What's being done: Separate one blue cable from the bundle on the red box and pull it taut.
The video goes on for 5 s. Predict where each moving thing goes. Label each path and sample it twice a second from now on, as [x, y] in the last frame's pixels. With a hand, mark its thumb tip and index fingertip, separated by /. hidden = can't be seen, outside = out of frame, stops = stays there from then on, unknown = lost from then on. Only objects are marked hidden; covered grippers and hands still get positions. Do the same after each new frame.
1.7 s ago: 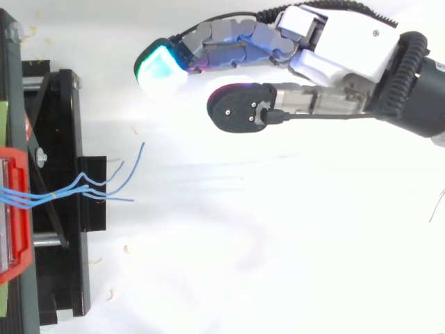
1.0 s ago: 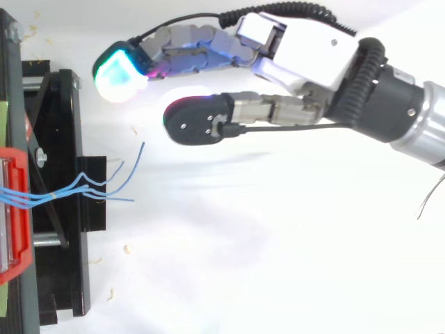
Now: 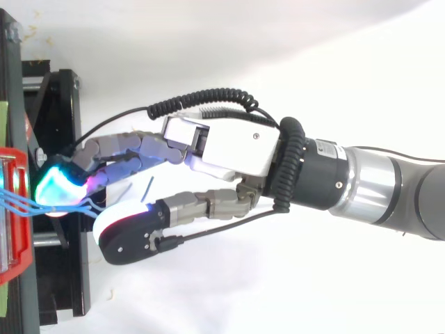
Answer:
blue cable: [78, 207] [83, 222] [87, 237] [86, 236] [85, 231] [88, 231] [100, 226] [97, 227] [94, 225] [95, 219] [96, 213]
blue cable: [68, 207] [72, 222] [76, 237] [83, 236] [88, 233] [90, 236] [97, 232] [95, 231] [94, 230] [94, 225] [94, 219]
blue cable: [68, 211] [72, 225] [75, 239] [77, 238] [80, 235] [86, 238] [97, 232] [99, 235] [96, 235] [97, 229] [97, 224]
robot hand: [99, 231]/[57, 210] [93, 246]/[62, 233] [86, 262]/[66, 255] [77, 258]/[65, 257] [81, 256]/[70, 254] [95, 263]/[84, 257] [105, 255]/[103, 255] [88, 254]/[91, 257] [79, 252]/[82, 256] [79, 244]/[83, 250] [79, 235]/[84, 243]

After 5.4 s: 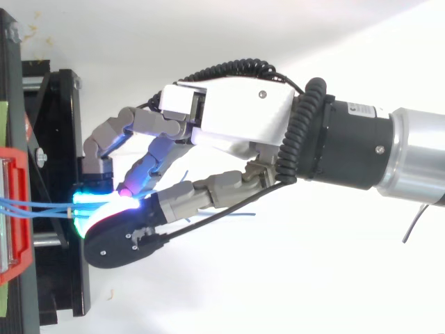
blue cable: [97, 202] [104, 186] [108, 179] [114, 163] [111, 163] [111, 164] [117, 162] [118, 158] [117, 153] [114, 150] [110, 150]
blue cable: [98, 208] [101, 191] [107, 185] [112, 170] [108, 170] [104, 171] [104, 170] [102, 167] [100, 163] [93, 170] [79, 200]
blue cable: [125, 214] [106, 207] [118, 193] [129, 181] [111, 184] [103, 188] [103, 185] [101, 178] [99, 170] [95, 167] [87, 177]
robot hand: [85, 232]/[92, 235] [105, 239]/[102, 221] [94, 205]/[103, 207] [101, 190]/[108, 191] [110, 200]/[110, 192] [116, 207]/[111, 192] [114, 200]/[112, 190] [112, 188]/[114, 184] [109, 176]/[116, 175] [112, 171]/[117, 170] [119, 180]/[116, 170]

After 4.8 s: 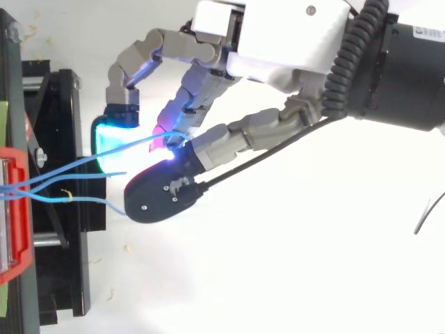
blue cable: [107, 152] [115, 147] [113, 139] [113, 138] [122, 144] [116, 144] [111, 147] [110, 156] [101, 160] [86, 161] [91, 168]
blue cable: [79, 199] [79, 202] [76, 193] [76, 194] [77, 197] [75, 195] [49, 204] [62, 195] [71, 192] stops
blue cable: [88, 176] [87, 179] [85, 177] [85, 176] [87, 176] [85, 178] [46, 205] [57, 198] [67, 192] [67, 190] [67, 194]
robot hand: [125, 188]/[117, 171] [111, 169]/[115, 168] [111, 153]/[119, 157] [110, 148]/[120, 153] [128, 155]/[138, 156] [135, 156]/[142, 155] [137, 160]/[143, 157] [141, 167]/[148, 166] [133, 172]/[137, 172] [117, 180]/[114, 179] [120, 188]/[116, 187]

